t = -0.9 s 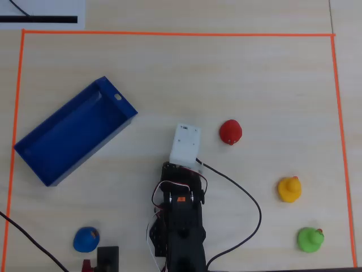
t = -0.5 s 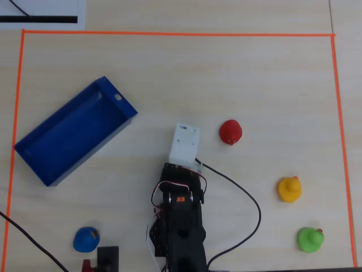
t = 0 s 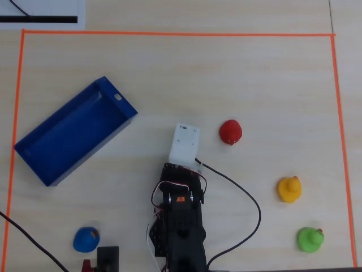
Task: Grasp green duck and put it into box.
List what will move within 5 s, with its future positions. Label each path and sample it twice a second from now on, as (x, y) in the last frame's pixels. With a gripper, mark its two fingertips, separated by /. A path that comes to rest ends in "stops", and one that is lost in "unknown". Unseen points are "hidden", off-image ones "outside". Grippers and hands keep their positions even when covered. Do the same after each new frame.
gripper: (177, 168)/(177, 168) (201, 140)/(199, 139) (308, 148)/(304, 134) (356, 184)/(355, 152) outside (352, 243)/(354, 212) (339, 254)/(343, 221) (332, 252)/(335, 219) (328, 252)/(330, 220) (319, 255)/(320, 223) (309, 253)/(309, 222)

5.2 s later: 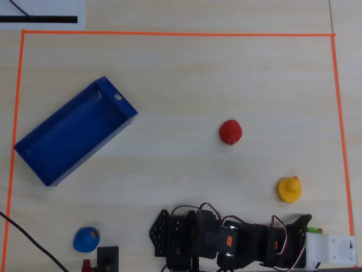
green rubber duck: (311, 239) (311, 238) hidden hidden hidden (189, 103) hidden hidden (67, 144) (71, 143) (71, 143)
gripper: (312, 252)/(312, 221) (314, 249)/(313, 218) (314, 249)/(313, 222) (315, 249)/(314, 244) (314, 162)/(313, 158) (188, 103)/(185, 100) (89, 142)/(85, 140) (72, 133)/(62, 129) (122, 113)/(109, 108) (173, 122)/(173, 122) (176, 143)/(176, 143)

